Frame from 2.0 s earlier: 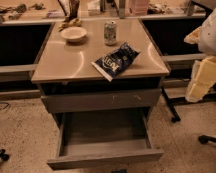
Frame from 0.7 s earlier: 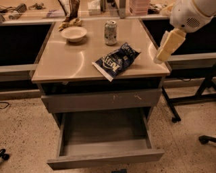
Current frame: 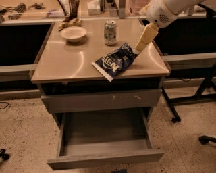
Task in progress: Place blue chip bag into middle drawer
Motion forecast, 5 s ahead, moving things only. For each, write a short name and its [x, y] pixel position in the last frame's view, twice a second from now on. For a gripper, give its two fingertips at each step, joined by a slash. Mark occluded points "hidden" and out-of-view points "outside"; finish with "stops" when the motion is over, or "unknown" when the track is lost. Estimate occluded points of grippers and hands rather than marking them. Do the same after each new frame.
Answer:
blue chip bag: [116, 61] [116, 61] [116, 61] [116, 61] [116, 61] [117, 61] [118, 59] [120, 59] [124, 62] [128, 67] [131, 71]
robot gripper with yellow fingers: [135, 52]/[140, 13] [129, 55]/[136, 18] [126, 59]/[134, 25] [122, 63]/[128, 34] [120, 62]/[126, 38] [120, 58]/[122, 46] [120, 55]/[121, 49] [122, 55]/[123, 49] [126, 57]/[127, 52] [130, 61]/[131, 55] [134, 65]/[134, 59]

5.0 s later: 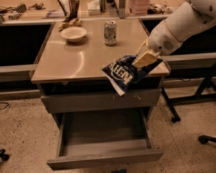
blue chip bag: [131, 71] [129, 84] [128, 99] [127, 116] [128, 123] [128, 125] [126, 128] [124, 128] [126, 130] [127, 131] [124, 131]
robot gripper with yellow fingers: [134, 65]/[134, 59] [133, 78]/[134, 72] [132, 94]/[132, 88] [130, 111]/[130, 106] [130, 119]/[131, 113] [129, 120]/[130, 115] [127, 125]/[128, 120] [125, 125]/[126, 121] [127, 127]/[128, 122] [128, 128]/[128, 124] [126, 128]/[127, 124]

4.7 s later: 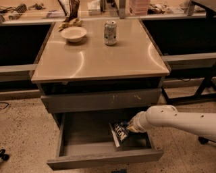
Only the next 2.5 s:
blue chip bag: [126, 131] [123, 130] [121, 130] [120, 130] stops
robot gripper with yellow fingers: [127, 128]/[128, 124] [125, 128]/[126, 124] [123, 128]/[124, 124] [122, 128]/[123, 124] [121, 129]/[123, 124] [120, 138]/[128, 116]

